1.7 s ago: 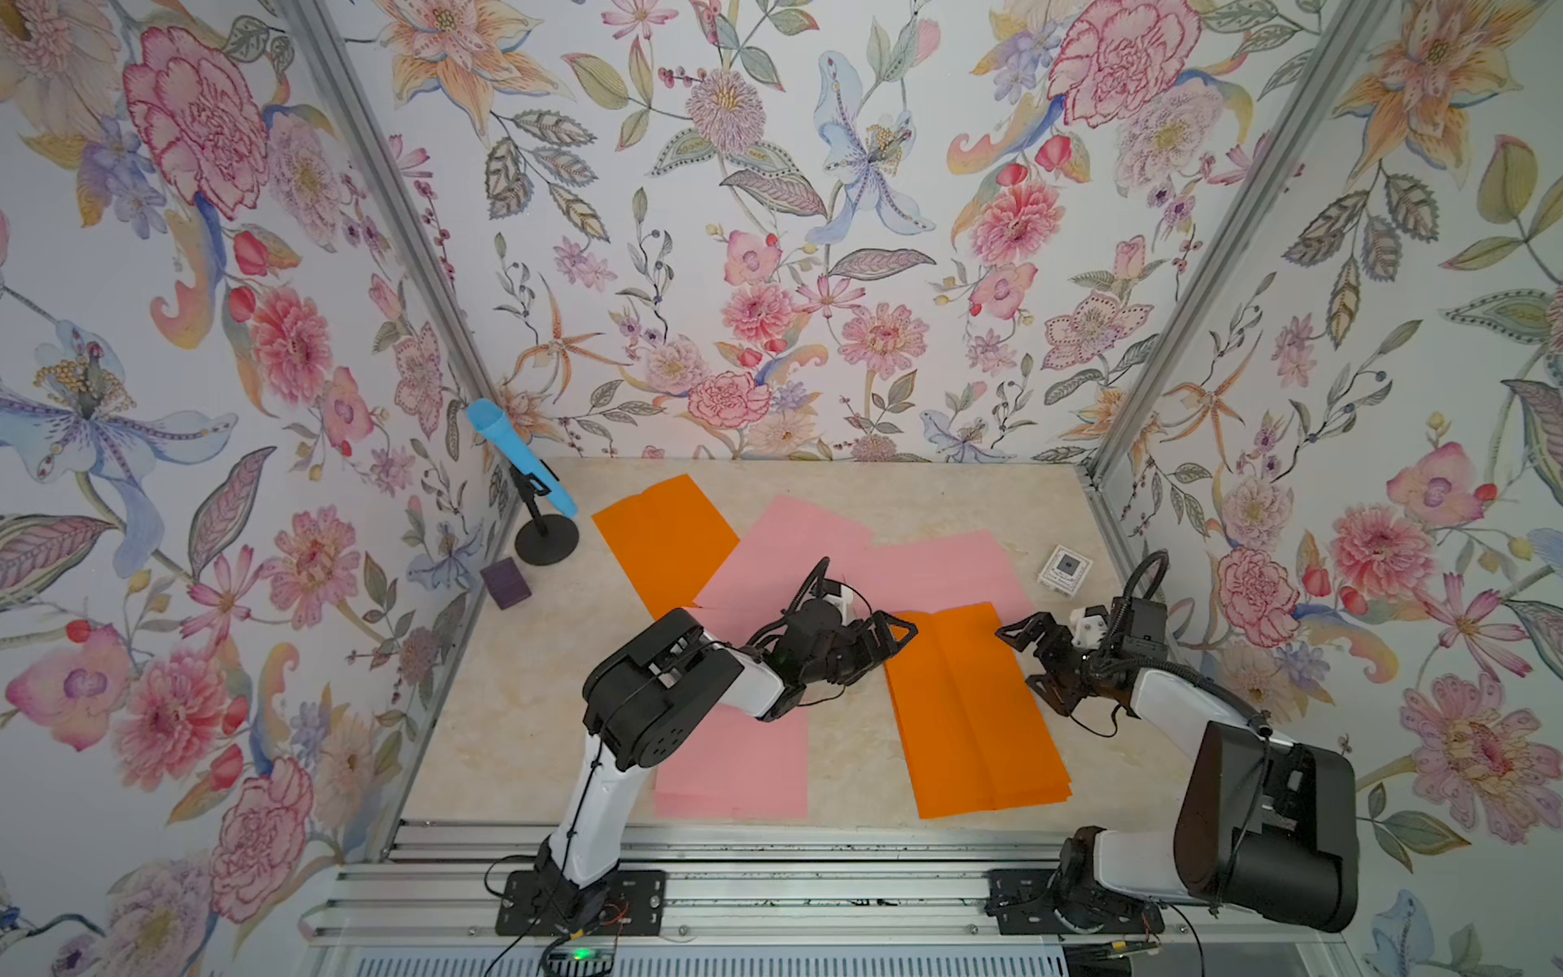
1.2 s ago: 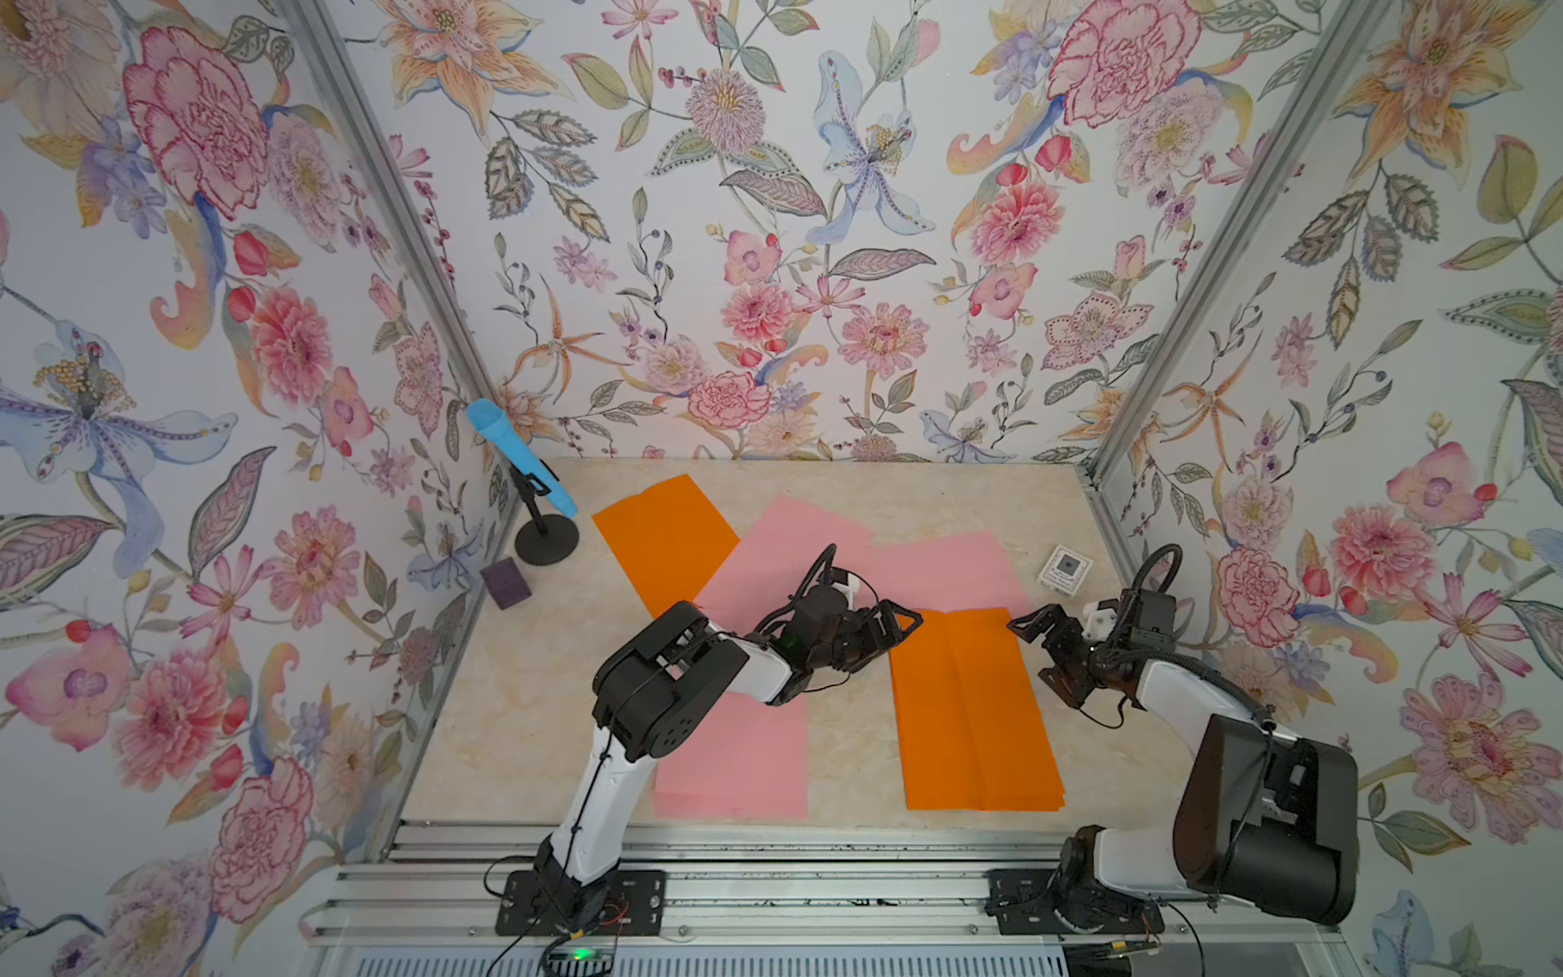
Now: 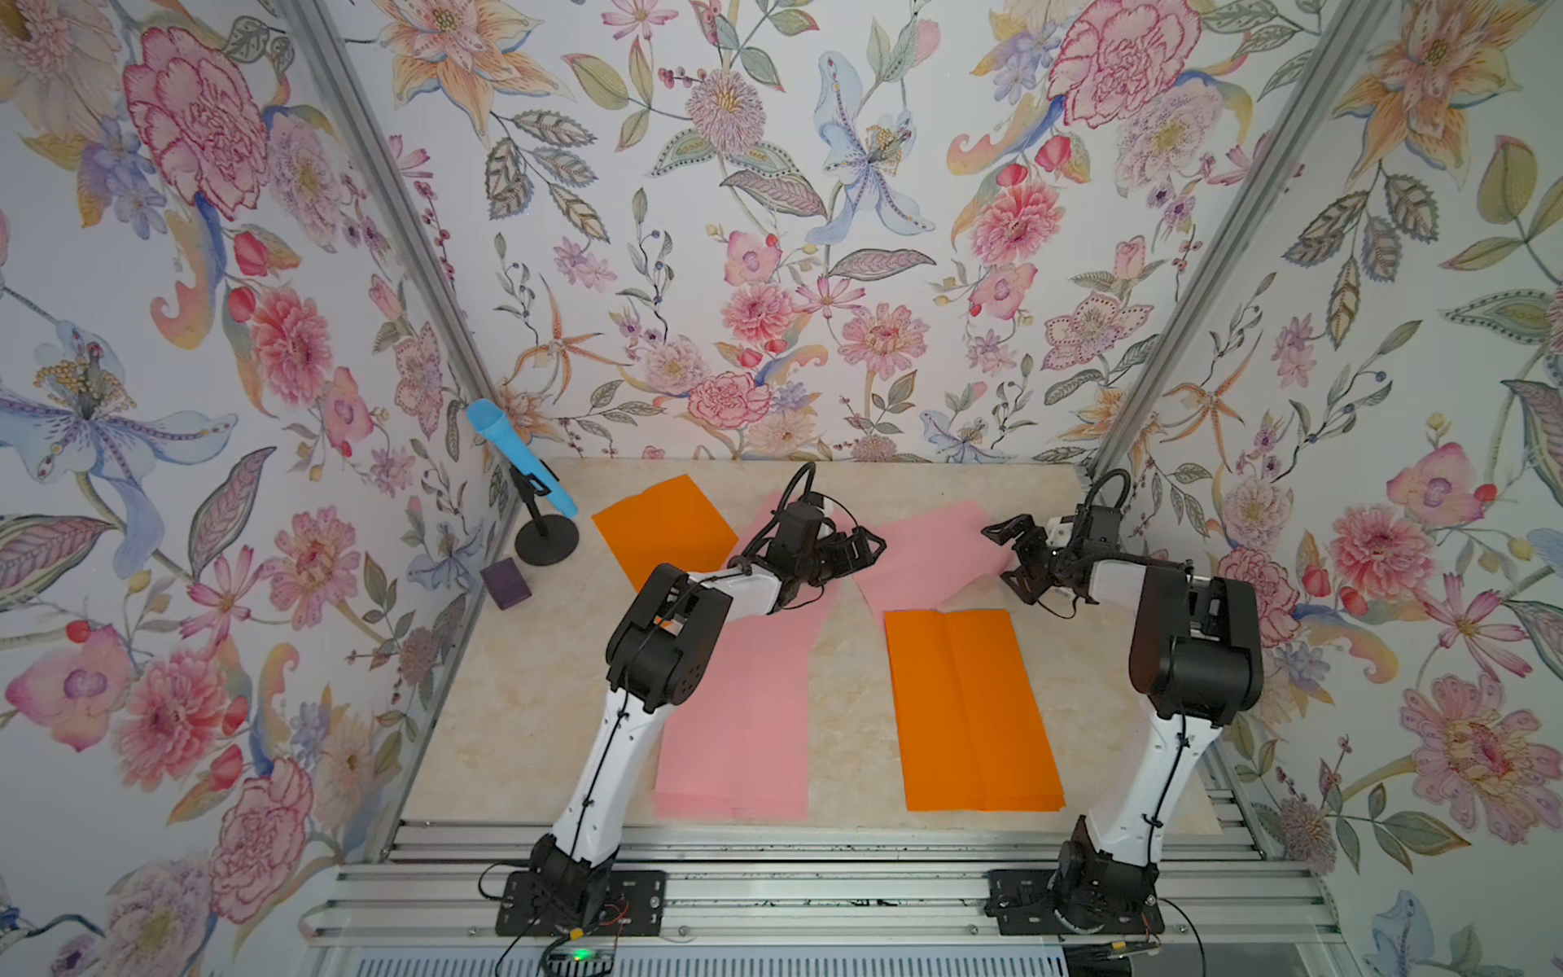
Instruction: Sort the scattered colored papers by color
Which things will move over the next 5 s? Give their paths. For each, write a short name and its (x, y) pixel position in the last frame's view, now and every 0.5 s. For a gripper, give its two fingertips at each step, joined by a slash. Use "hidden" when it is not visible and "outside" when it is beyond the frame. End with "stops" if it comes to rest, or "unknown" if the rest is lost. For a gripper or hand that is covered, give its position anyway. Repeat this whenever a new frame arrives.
pink paper sheet: (933, 557) (930, 551) (927, 546) (925, 533) (899, 515) (838, 515) (777, 527) (729, 595) (735, 681) (742, 691) (739, 700)
robot's left gripper: (845, 559)/(883, 543) (849, 554)/(883, 534) (852, 553)/(885, 533) (831, 549)/(867, 531) (784, 555)/(827, 542) (704, 574)/(757, 563) (618, 595)/(671, 572) (603, 601)/(654, 574) (611, 601)/(661, 576) stops
robot's right gripper: (983, 531)/(1001, 574) (968, 521)/(978, 564) (950, 527)/(959, 561) (958, 519)/(963, 530) (958, 521)/(959, 522) (866, 472)/(868, 472) (763, 506)/(764, 506) (767, 564)/(767, 565) (761, 640)/(762, 641) (773, 650)/(774, 651) (764, 665)/(765, 666)

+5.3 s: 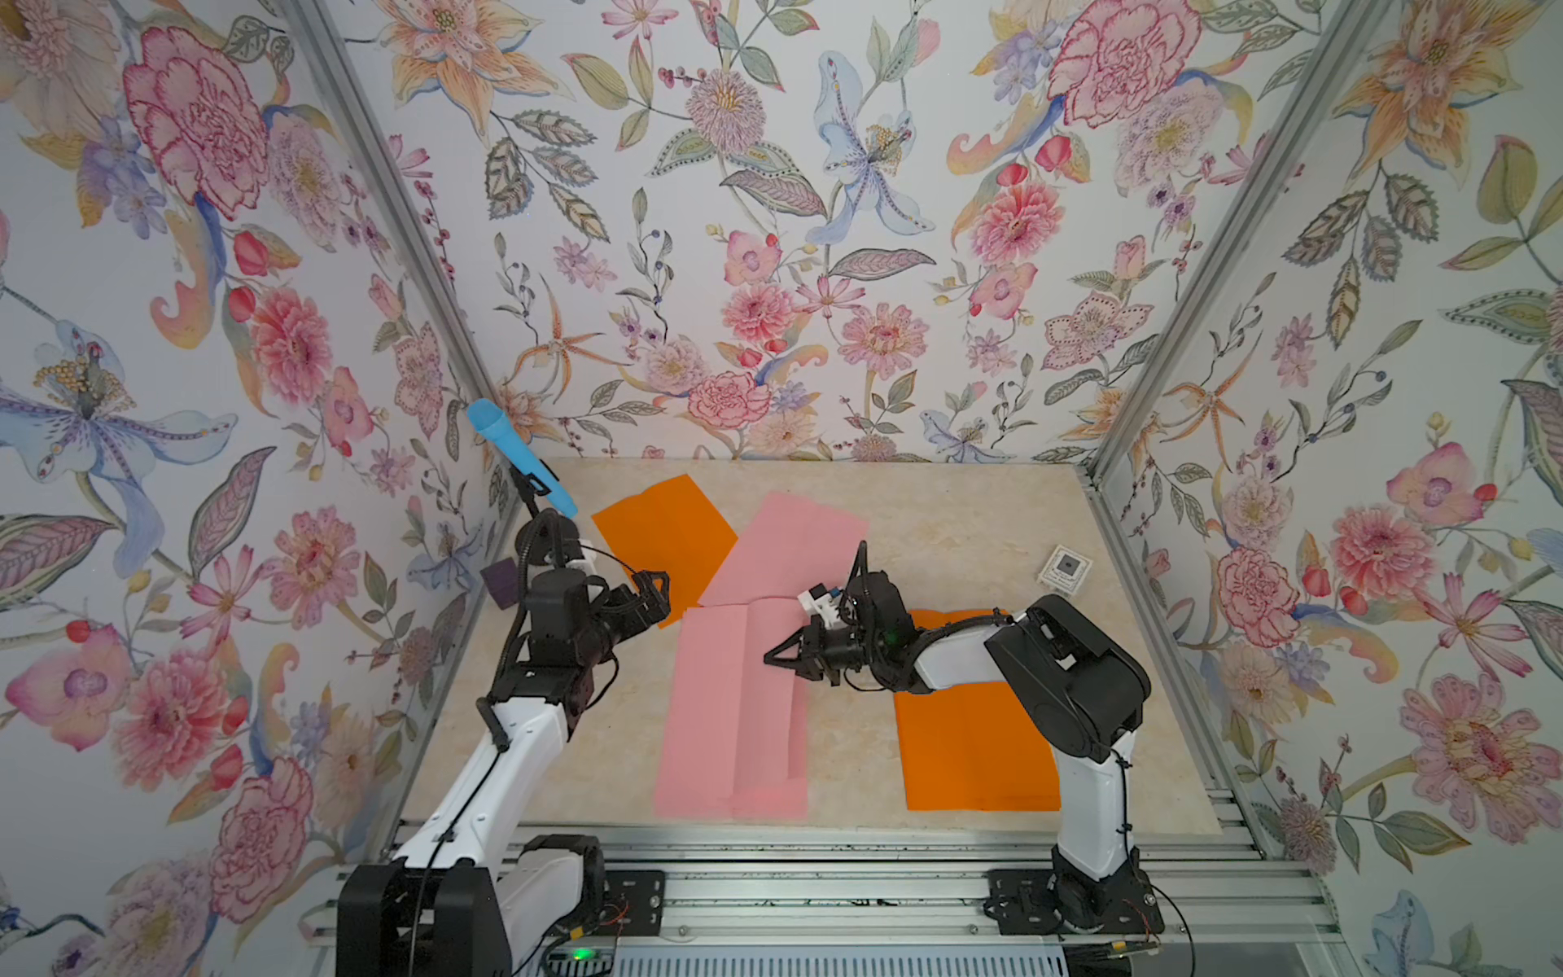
pink paper sheet: (779, 564) (779, 564) (779, 564) (779, 564) (777, 563) (780, 558) (794, 550) stops
robot's left gripper: (617, 602)/(666, 577) (624, 605)/(672, 581) (671, 552)/(720, 538) (708, 526)/(752, 522) (718, 535)/(759, 532) (739, 539)/(777, 536) (765, 520)/(795, 510) (787, 509)/(813, 498) (752, 526)/(791, 521) (724, 517)/(765, 512) (740, 517)/(779, 509)
robot's right gripper: (764, 659)/(767, 662) (790, 642)/(805, 657) (829, 593)/(859, 614) (827, 570)/(860, 597) (811, 556)/(840, 586) (805, 539)/(828, 573) (820, 524)/(838, 559) (836, 520)/(847, 546) (836, 530)/(850, 556) (839, 533)/(858, 560) (847, 535)/(875, 563)

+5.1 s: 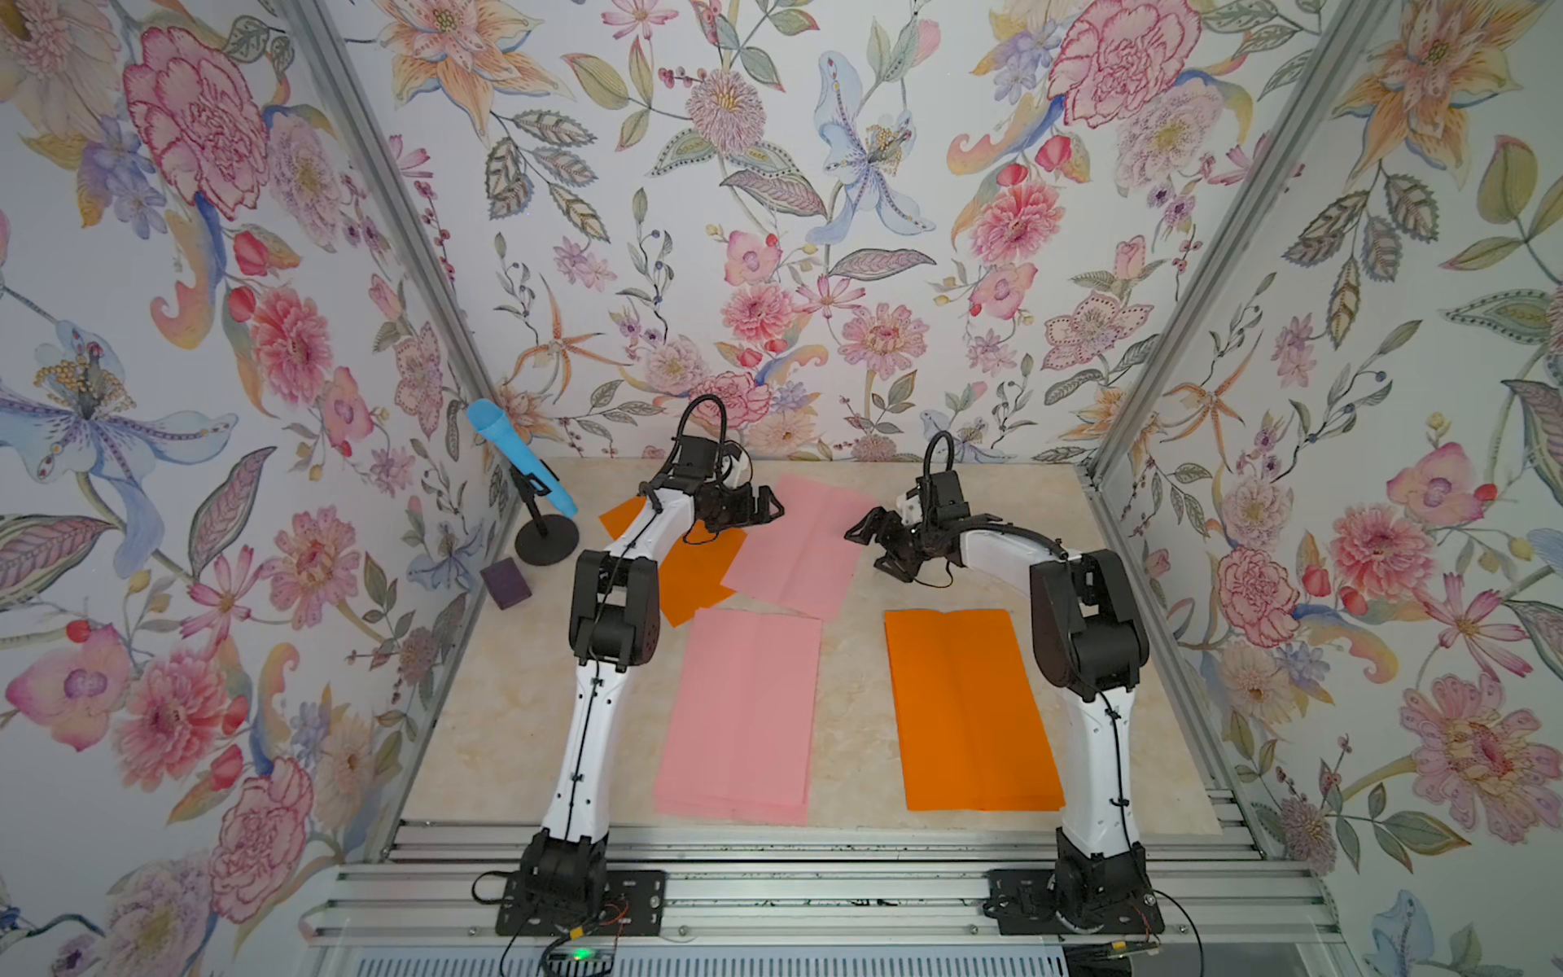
pink paper sheet: (799, 545) (796, 545) (812, 537) (827, 529) (811, 533) (788, 540) (784, 537) (784, 537) (789, 535) (808, 532) (816, 533)
orange paper sheet: (676, 550) (681, 550) (684, 547) (686, 545) (684, 546) (681, 547) (682, 548) (684, 550) (706, 552) (730, 554) (735, 554)
robot's left gripper: (743, 518)/(781, 510) (756, 519)/(793, 512) (783, 524)/(815, 515) (800, 528)/(829, 517) (815, 517)/(834, 500) (777, 460)/(812, 453) (713, 501)/(755, 500) (724, 502)/(766, 504) (749, 511)/(788, 511) (780, 524)/(812, 519) (784, 526)/(815, 518)
robot's right gripper: (846, 535)/(874, 563) (822, 524)/(847, 553) (832, 520)/(845, 551) (839, 504)/(844, 534) (838, 525)/(848, 553) (838, 526)/(855, 554) (817, 531)/(841, 558) (815, 528)/(838, 556) (814, 524)/(834, 553) stops

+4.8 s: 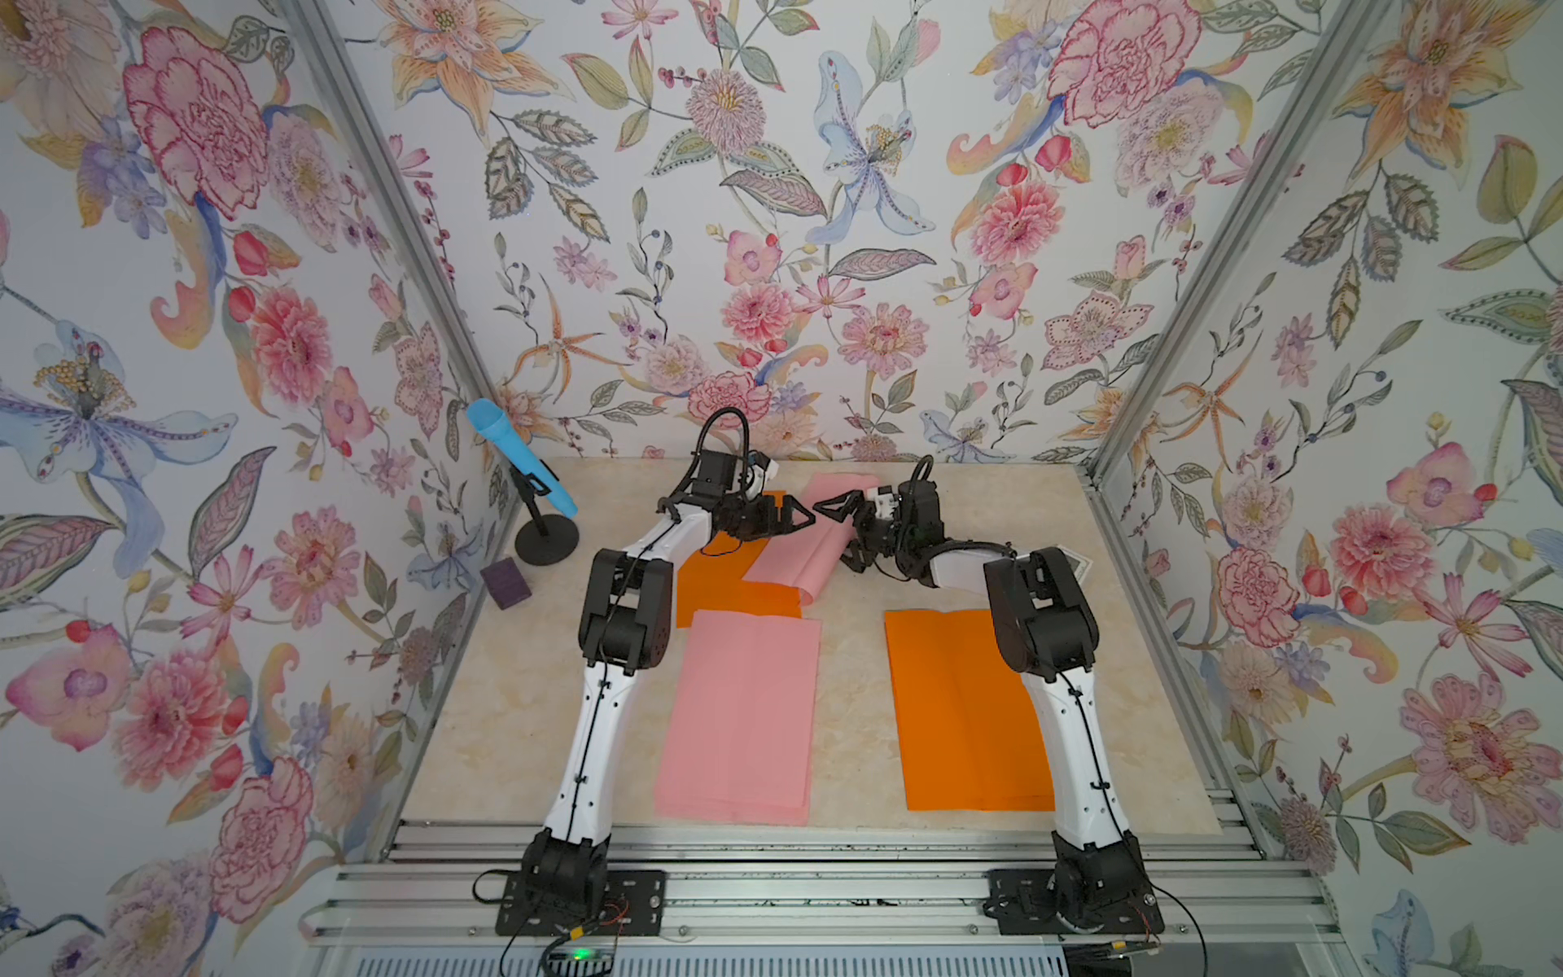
pink paper sheet: (813, 532) (821, 535) (821, 532) (825, 550) (833, 545) (840, 510) (760, 532) (745, 669) (740, 686) (740, 703) (740, 710)
robot's left gripper: (783, 526)/(815, 519) (786, 527)/(816, 518) (786, 526)/(816, 518) (786, 527)/(816, 518) (787, 500)/(818, 493) (737, 499)/(782, 494) (673, 525)/(721, 514) (645, 519)/(693, 504) (644, 520)/(692, 505) (644, 524)/(693, 509) (648, 533)/(696, 518)
robot's right gripper: (815, 506)/(827, 544) (828, 516)/(840, 544) (829, 510)/(841, 534) (837, 544)/(849, 560) (861, 543)/(863, 544) (856, 498)/(857, 499) (787, 542)/(788, 542) (762, 655)/(763, 656) (758, 680)/(759, 681) (767, 703)/(768, 704) (766, 705)/(791, 714)

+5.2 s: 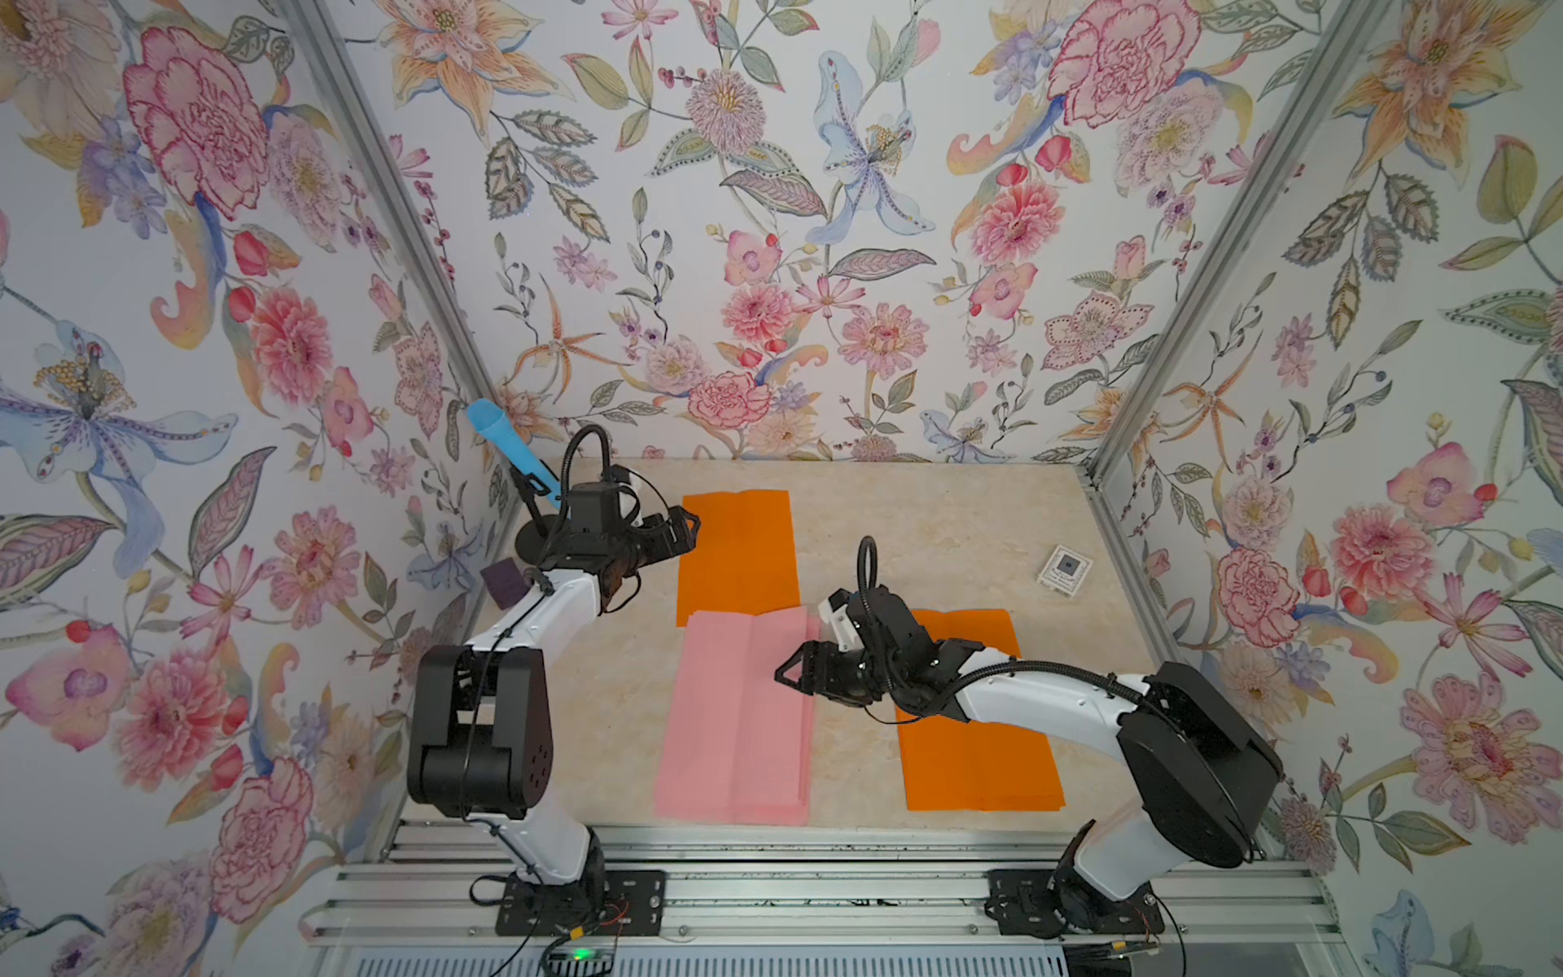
orange paper sheet: (735, 554) (735, 554) (735, 554) (739, 552) (750, 543) (764, 525) (759, 532) stops
robot's left gripper: (651, 537)/(698, 521) (667, 536)/(710, 519) (669, 548)/(708, 528) (678, 551)/(714, 531) (725, 544)/(755, 526) (741, 506)/(762, 484) (750, 495)/(764, 474) (719, 494)/(754, 477) (686, 499)/(728, 492) (693, 500)/(732, 493) (719, 507)/(753, 501)
robot's right gripper: (777, 675)/(810, 685) (827, 564)/(868, 584) (781, 550)/(819, 570) (773, 538)/(806, 559) (764, 529)/(793, 553) (772, 524)/(799, 550) (792, 521)/(811, 550) (788, 523)/(815, 550) (787, 514)/(819, 541) (780, 508)/(811, 535) (774, 505)/(804, 534)

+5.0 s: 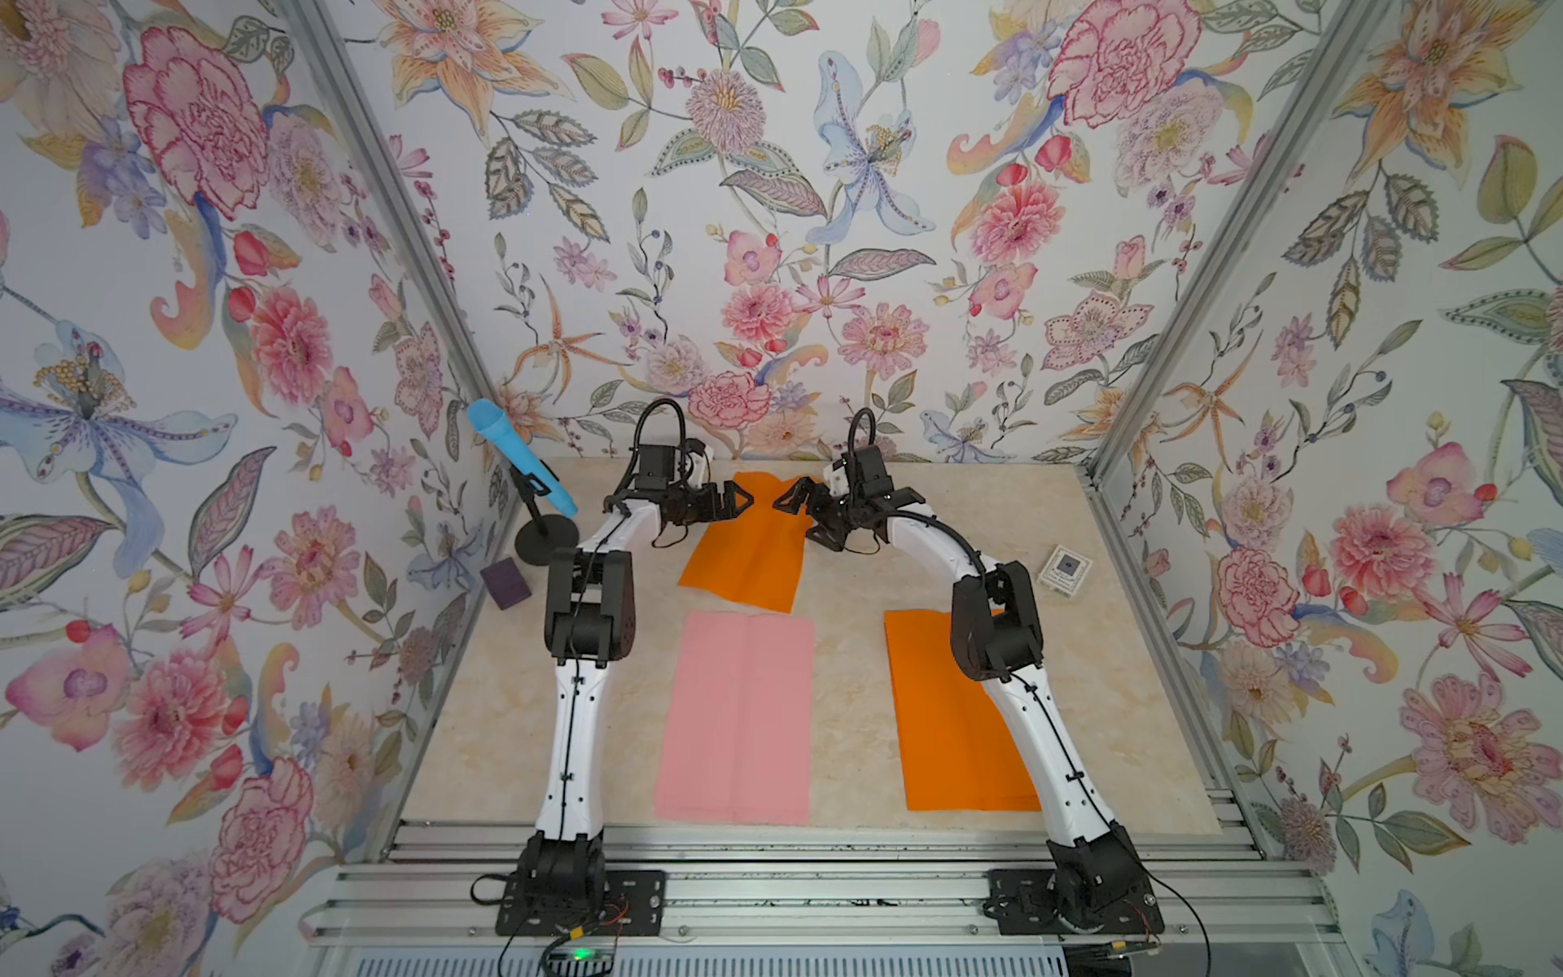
orange paper sheet: (752, 540) (777, 535) (779, 532) (774, 532) (718, 545) (718, 545) (721, 543) (735, 532) (746, 525) (757, 518) (742, 518)
robot's left gripper: (719, 507)/(753, 501) (750, 516)/(776, 505) (761, 517)/(782, 503) (780, 490)/(785, 472) (741, 482)/(768, 468) (658, 536)/(702, 524) (657, 541)/(699, 525) (721, 540)/(743, 520) (741, 511)/(745, 490) (732, 536)/(748, 516) (730, 528)/(743, 506)
robot's right gripper: (774, 505)/(804, 534) (780, 502)/(803, 532) (786, 499)/(803, 532) (789, 505)/(805, 536) (791, 508)/(812, 537) (764, 518)/(791, 543) (744, 524)/(771, 547) (743, 522)/(766, 546) (753, 519)/(772, 548) stops

